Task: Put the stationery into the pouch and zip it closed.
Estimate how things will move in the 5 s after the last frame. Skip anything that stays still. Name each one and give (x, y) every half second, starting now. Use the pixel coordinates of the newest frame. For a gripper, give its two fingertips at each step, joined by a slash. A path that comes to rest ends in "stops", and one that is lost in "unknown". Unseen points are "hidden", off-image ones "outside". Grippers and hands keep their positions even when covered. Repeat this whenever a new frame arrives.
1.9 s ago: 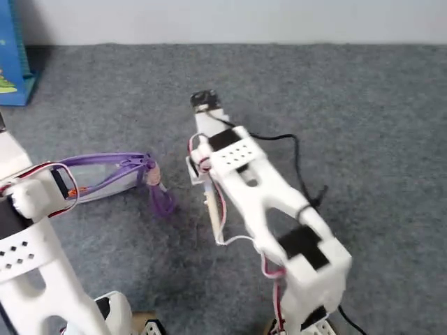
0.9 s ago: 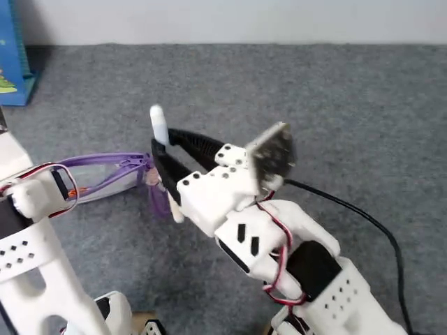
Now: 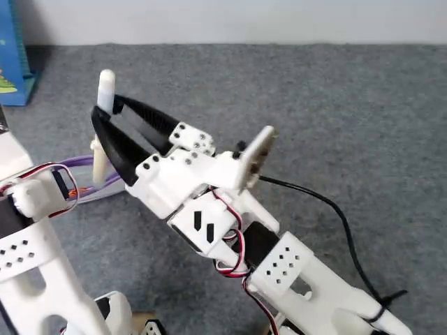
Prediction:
white and cream pen: (103, 129) (116, 161) (112, 135) (98, 145) (105, 126) (223, 106) (262, 156) (268, 183) (271, 202) (252, 195) (228, 182)
right gripper: (95, 109)/(115, 100) (108, 140)/(122, 133) (93, 119)/(108, 107) (78, 137)/(89, 125) (82, 117)/(94, 103) (211, 80)/(225, 76) (252, 138)/(263, 136) (258, 163)/(268, 161) (261, 176)/(271, 173) (237, 166)/(249, 162) (205, 151)/(221, 145)

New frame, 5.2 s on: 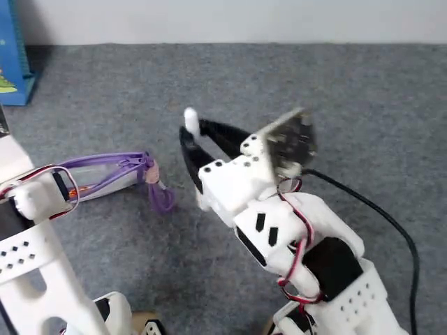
white and cream pen: (197, 159) (135, 128) (112, 137) (111, 161) (100, 171) (89, 182) (87, 184) (87, 183) hidden hidden hidden
purple mesh zipper pouch: (94, 177) (94, 177) (94, 177) (94, 177) (94, 177) (94, 177) (95, 177) (95, 176) (110, 173) (135, 169) (159, 164)
left gripper: (53, 181)/(59, 185) (53, 181)/(59, 185) (53, 181)/(59, 185) (53, 181)/(59, 185) (53, 181)/(59, 185) (53, 181)/(59, 185) (53, 181)/(59, 185) (53, 181)/(59, 185) (70, 172)/(86, 174) (98, 157)/(131, 157) (118, 150)/(161, 151)
right gripper: (182, 129)/(199, 124) (133, 108)/(158, 99) (109, 114)/(130, 107) (114, 136)/(133, 131) (136, 156)/(160, 145) (158, 176)/(186, 160) (156, 177)/(179, 163) (147, 173)/(164, 163) (150, 183)/(165, 175) (161, 203)/(177, 195) (169, 214)/(186, 206)

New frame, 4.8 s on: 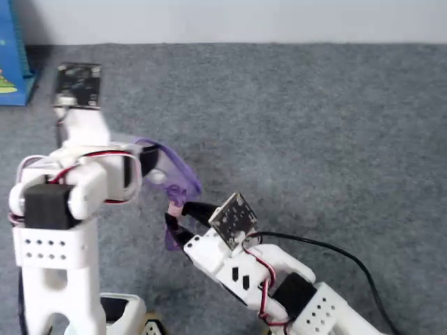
white and cream pen: hidden hidden (186, 149) (184, 152) (183, 156) (182, 159) (176, 153) stops
purple mesh zipper pouch: (150, 166) (173, 162) (196, 158) (195, 161) (193, 163) (192, 166) (184, 157) (179, 156) stops
orange-capped marker: hidden hidden (172, 162) (170, 165) (168, 168) (166, 172) (160, 171) stops
pale yellow pen: hidden hidden (192, 152) (191, 156) (190, 161) (189, 165) (182, 157) stops
green and white glue stick: (148, 173) (152, 168) (156, 163) (156, 165) (155, 168) (154, 170) (150, 174) (149, 177) stops
small white eraser: hidden hidden (169, 137) (169, 140) (170, 143) (170, 147) hidden hidden hidden hidden hidden
left gripper: (115, 148)/(159, 146) (122, 153)/(163, 158) (129, 158)/(168, 171) (139, 165)/(173, 180) (148, 171)/(177, 189) (158, 177)/(182, 198) (161, 176)/(170, 184) (161, 180)/(167, 184) stops
right gripper: (167, 215)/(184, 207) (172, 211)/(189, 205) (177, 208)/(194, 202) (178, 213)/(195, 206) (180, 217)/(196, 210) (181, 222)/(197, 214) (192, 211)/(206, 201) (227, 165)/(235, 162) (221, 180)/(242, 172) (200, 213)/(230, 197) (179, 231)/(206, 209)

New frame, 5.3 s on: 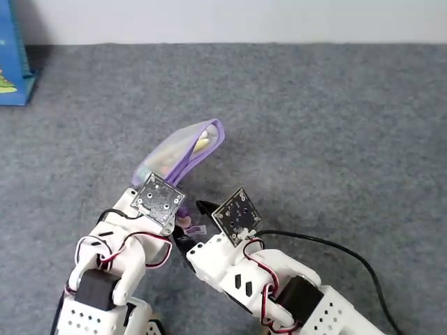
white and cream pen: (177, 151) (177, 151) (177, 151) (177, 151) (178, 151) (179, 151) (175, 152) (170, 150) (168, 149) (176, 143) (194, 136)
purple mesh zipper pouch: (178, 156) (178, 156) (178, 156) (178, 156) (179, 156) (180, 156) (179, 155) (177, 153) (176, 150) (191, 143) (218, 135)
orange-capped marker: (159, 170) (159, 170) (159, 170) (159, 170) (159, 170) (159, 170) (158, 170) (155, 171) (155, 171) (168, 162) (194, 153)
pale yellow pen: (180, 155) (180, 155) (180, 155) (180, 155) (180, 155) (181, 156) (178, 155) (174, 153) (172, 151) (181, 146) (200, 138)
green and white glue stick: (149, 177) (149, 177) (149, 177) (149, 177) (149, 177) (148, 176) (146, 178) (143, 180) (143, 181) (153, 175) (174, 168)
small white eraser: hidden hidden hidden hidden hidden hidden (154, 154) (150, 154) (147, 155) (151, 153) (165, 149)
left gripper: (161, 181)/(167, 185) (161, 181)/(167, 185) (161, 181)/(167, 186) (161, 181)/(167, 186) (162, 181)/(167, 186) (162, 181)/(168, 186) (163, 181)/(168, 186) (161, 180)/(167, 184) (159, 179)/(165, 183) (157, 185)/(163, 189) (156, 195)/(161, 198)
right gripper: (172, 227)/(198, 202) (175, 225)/(194, 210) (177, 224)/(192, 215) (178, 224)/(197, 210) (184, 211)/(203, 198) (193, 191)/(208, 180) (204, 174)/(217, 164) (212, 164)/(226, 152) (222, 148)/(237, 137) (247, 114)/(263, 106) (277, 79)/(293, 75)

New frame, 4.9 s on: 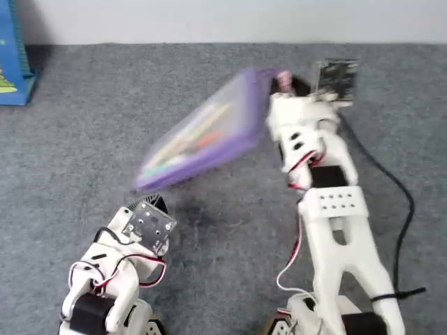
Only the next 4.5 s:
white and cream pen: (187, 137) (219, 133) (238, 149) stops
purple mesh zipper pouch: (212, 135) (244, 136) (256, 161) stops
orange-capped marker: (185, 151) (228, 158) (242, 170) stops
pale yellow pen: (192, 140) (230, 131) (246, 153) stops
green and white glue stick: (164, 167) (213, 171) (226, 179) stops
small white eraser: (158, 150) (195, 144) (207, 144) stops
left gripper: (156, 195)/(161, 198) (156, 195)/(161, 198) (156, 194)/(168, 199) (131, 198)/(158, 203) (123, 202)/(135, 202) (139, 219)/(148, 220) (145, 226)/(154, 227) stops
right gripper: (275, 80)/(291, 75) (285, 77)/(301, 74) (283, 124)/(295, 119) (290, 170)/(299, 166) (287, 203)/(295, 201) (280, 219)/(288, 216) (278, 236)/(285, 234) (279, 244)/(286, 241) stops

